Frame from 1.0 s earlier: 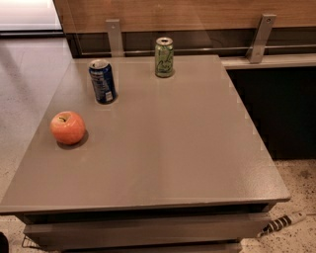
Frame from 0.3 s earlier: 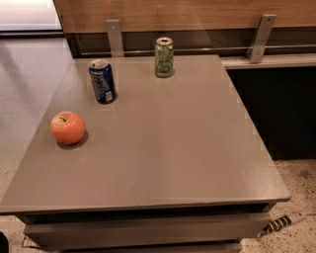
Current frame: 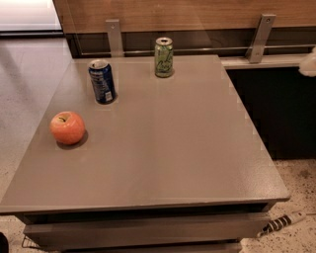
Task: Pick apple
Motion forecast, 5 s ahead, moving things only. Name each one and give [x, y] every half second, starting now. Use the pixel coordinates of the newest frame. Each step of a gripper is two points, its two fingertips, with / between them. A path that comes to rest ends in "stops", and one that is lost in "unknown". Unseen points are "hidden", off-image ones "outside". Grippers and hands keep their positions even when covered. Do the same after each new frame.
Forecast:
red apple: [68, 128] [68, 128] [68, 128] [68, 128] [68, 128] [68, 128] [68, 128] [68, 128] [68, 128] [66, 129] [61, 131]
robot gripper: [302, 69]/[314, 0] [248, 84]/[299, 0] [216, 101]/[259, 13] [190, 121]/[223, 34] [171, 129]/[199, 43] [155, 132]/[181, 48] [133, 139]/[158, 62] [110, 145]/[136, 76] [77, 155]/[104, 90] [56, 157]/[80, 101] [47, 146]/[63, 114]

